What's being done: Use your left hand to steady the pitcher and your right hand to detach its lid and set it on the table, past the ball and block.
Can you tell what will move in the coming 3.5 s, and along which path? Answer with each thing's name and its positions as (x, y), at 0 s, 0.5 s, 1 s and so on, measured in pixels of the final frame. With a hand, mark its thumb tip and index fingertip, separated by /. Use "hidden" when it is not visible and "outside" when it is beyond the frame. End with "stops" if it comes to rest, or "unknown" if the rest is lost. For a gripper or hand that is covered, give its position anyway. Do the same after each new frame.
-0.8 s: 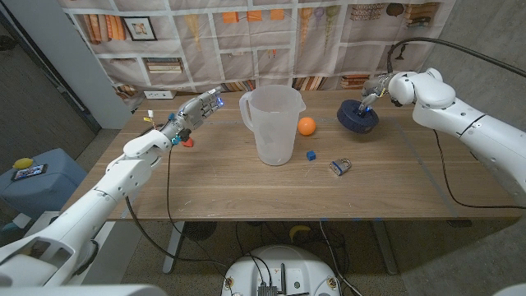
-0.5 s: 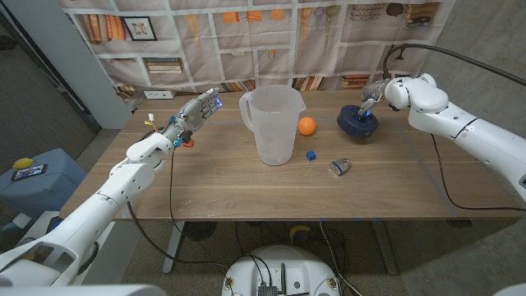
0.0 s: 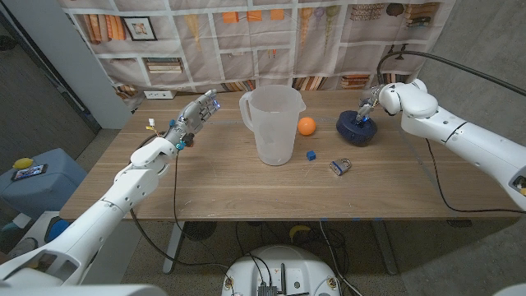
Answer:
right robot hand: (358, 120)/(361, 117) (355, 123)/(358, 120) (353, 124)/(357, 121) (350, 124)/(353, 123) (349, 119)/(348, 123) (351, 110)/(344, 121) (349, 102)/(343, 111) (348, 95)/(340, 100)

